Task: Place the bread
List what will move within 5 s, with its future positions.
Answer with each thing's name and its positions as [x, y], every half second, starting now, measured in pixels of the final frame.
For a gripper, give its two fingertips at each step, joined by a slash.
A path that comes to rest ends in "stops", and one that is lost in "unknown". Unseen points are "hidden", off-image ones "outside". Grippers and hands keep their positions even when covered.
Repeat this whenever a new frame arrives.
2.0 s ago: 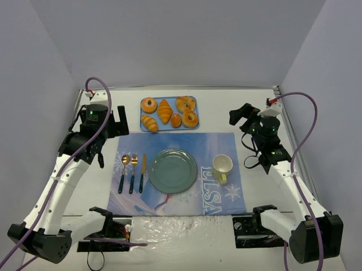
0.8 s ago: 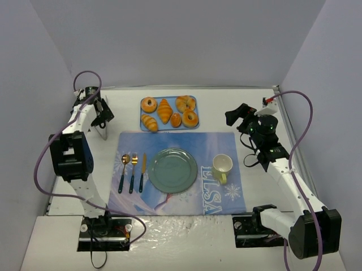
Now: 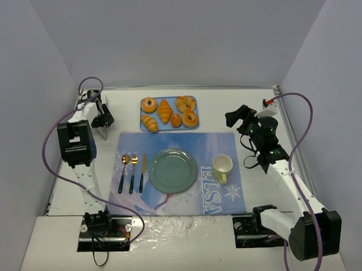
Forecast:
metal tongs: [99, 117] [98, 117] [97, 117] [98, 114] [102, 105] [108, 101] [127, 103] [141, 116] [146, 124] [147, 125] [148, 126]
left gripper: [87, 111]/[105, 104] [87, 109]/[102, 102] [89, 107]/[100, 103] [91, 104]/[101, 100] [96, 95]/[105, 92] [102, 89]/[111, 87] [121, 86]/[130, 86] [138, 100]/[147, 101] [144, 107]/[152, 110] [145, 110]/[154, 112] [147, 113]/[156, 115]

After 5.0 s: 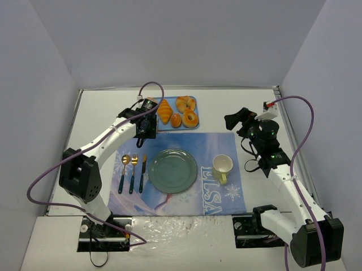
striped croissant: [149, 123] hidden hidden [156, 126] [169, 149] [174, 163] [174, 166] stops
metal tongs: [148, 126] [149, 128] [150, 129] [147, 138] [155, 162] [159, 175] [158, 180] [157, 181] [156, 162] [131, 123] [102, 111]
left gripper: [147, 113]/[156, 115] [148, 115]/[156, 118] [150, 116]/[158, 119] [147, 121]/[155, 124] [156, 144]/[161, 149] [160, 158]/[165, 164] [160, 163]/[166, 169] [157, 160]/[164, 168] [152, 142]/[160, 149] [125, 106]/[135, 107] [98, 101]/[107, 98]

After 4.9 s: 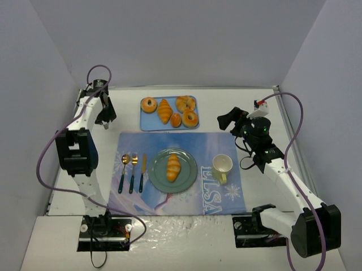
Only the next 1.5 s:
metal tongs: [103, 110] [99, 120] stops
left gripper: [99, 99]/[108, 97] [90, 109]/[104, 105] [88, 102]/[107, 97] [94, 98]/[123, 93]

